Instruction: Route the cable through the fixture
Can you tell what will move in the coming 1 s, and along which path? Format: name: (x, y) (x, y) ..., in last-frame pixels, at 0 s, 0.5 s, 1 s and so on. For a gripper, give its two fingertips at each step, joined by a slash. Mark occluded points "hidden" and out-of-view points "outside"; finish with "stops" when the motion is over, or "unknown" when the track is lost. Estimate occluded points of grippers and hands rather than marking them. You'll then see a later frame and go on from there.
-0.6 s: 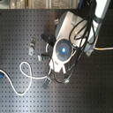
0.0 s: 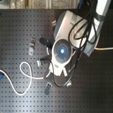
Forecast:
robot's right gripper: (61, 55)/(61, 54) (63, 54)/(64, 53) (61, 49)/(62, 48)

